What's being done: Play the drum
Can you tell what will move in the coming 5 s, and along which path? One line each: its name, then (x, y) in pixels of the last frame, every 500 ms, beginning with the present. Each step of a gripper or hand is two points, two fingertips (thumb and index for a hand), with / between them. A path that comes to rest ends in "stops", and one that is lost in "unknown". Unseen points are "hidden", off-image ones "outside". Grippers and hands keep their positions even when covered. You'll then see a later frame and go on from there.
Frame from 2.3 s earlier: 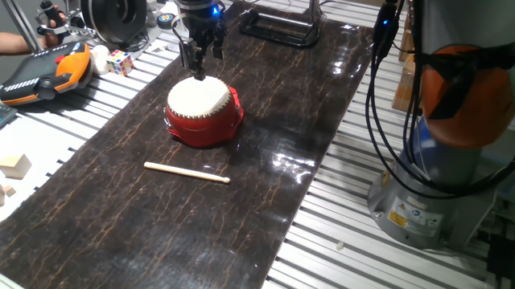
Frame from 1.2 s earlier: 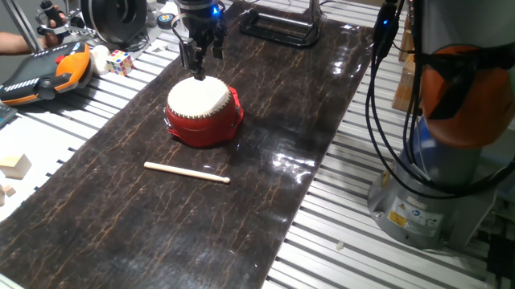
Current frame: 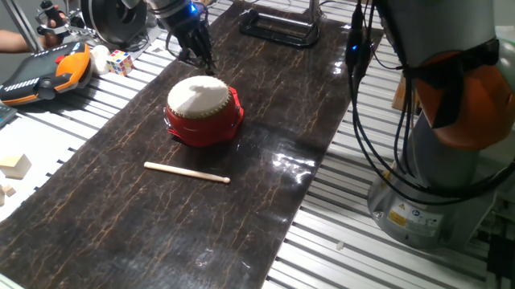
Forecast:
human hand: (51, 23)/(63, 16) (51, 23)/(63, 16) (49, 21)/(61, 13) outside outside outside outside (27, 10)/(38, 2) (29, 13)/(41, 4) (30, 18)/(43, 9) (31, 19)/(44, 10)
gripper: (212, 71)/(212, 71) (212, 71)/(212, 71) (212, 71)/(212, 71) (211, 72)/(211, 71) (211, 72)/(211, 72) (193, 82)/(196, 78) (175, 112)/(185, 99) (167, 136)/(176, 123) (166, 153)/(175, 139) (164, 163)/(173, 149) (165, 168)/(174, 153)

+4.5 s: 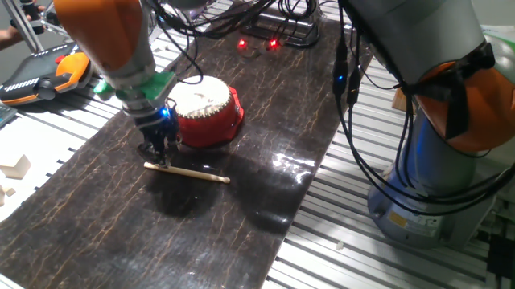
human hand: (30, 18)/(43, 9) (31, 19)/(44, 10) (31, 20)/(44, 11) (28, 16)/(41, 7) (23, 10)/(35, 2) (24, 11)/(36, 3) (24, 12)/(36, 4) stops
gripper: (164, 163)/(173, 149) (165, 168)/(174, 153) (166, 168)/(174, 153) (163, 165)/(173, 149) (163, 165)/(173, 149) (163, 167)/(173, 152) (163, 170)/(173, 155) (163, 172)/(173, 157) (164, 175)/(173, 160) stops

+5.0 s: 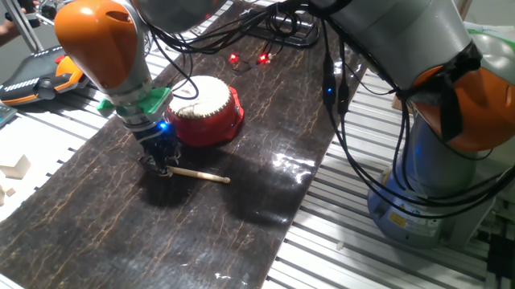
wooden drumstick: (187, 173) (186, 169) (186, 166) (186, 162) (187, 153) (187, 145) (188, 138) (188, 138) (186, 136) (176, 124) (168, 106)
gripper: (166, 173)/(171, 164) (167, 171)/(170, 166) (168, 169)/(170, 165) (166, 160)/(169, 156) (168, 144)/(170, 140) (168, 135)/(171, 131) (169, 135)/(171, 131) (168, 135)/(171, 131) (168, 135)/(171, 131) (157, 123)/(160, 119) (148, 102)/(151, 99)

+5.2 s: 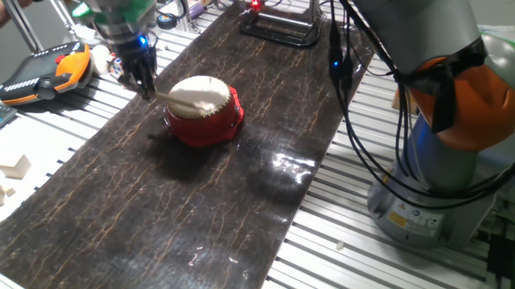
wooden drumstick: (165, 97) (169, 85) stops
gripper: (148, 95)/(150, 92) (151, 82)/(154, 79) stops

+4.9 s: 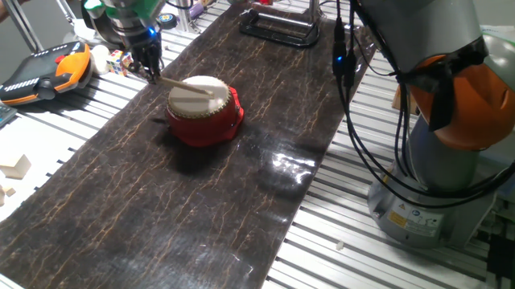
wooden drumstick: (170, 82) (167, 86) (163, 91) (160, 96) (162, 115) (164, 133) (165, 143) (168, 153) (171, 160) (175, 164) (177, 167)
human hand: outside outside outside outside outside (24, 8)/(35, 1) (27, 10)/(38, 3) (30, 13)/(41, 4) (32, 15)/(44, 6) (35, 18)/(47, 9) (36, 19)/(50, 10)
gripper: (153, 79)/(155, 75) (153, 82)/(155, 78) (148, 81)/(150, 78) (142, 92)/(145, 88) (140, 112)/(143, 109) (146, 128)/(149, 124) (148, 137)/(151, 134) (150, 147)/(153, 143) (153, 155)/(156, 151) (156, 158)/(159, 154) (158, 161)/(161, 157)

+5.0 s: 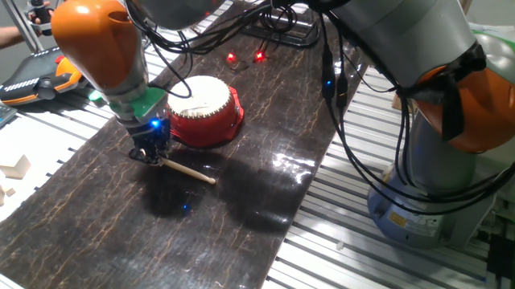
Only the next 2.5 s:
human hand: (36, 19)/(50, 10) (34, 18)/(47, 9) (28, 13)/(40, 5) (26, 8)/(37, 1) outside outside
gripper: (158, 161)/(161, 157) (156, 161)/(161, 154) (152, 156)/(160, 146) (159, 138)/(159, 138) (161, 121)/(161, 121) (162, 100)/(162, 100)

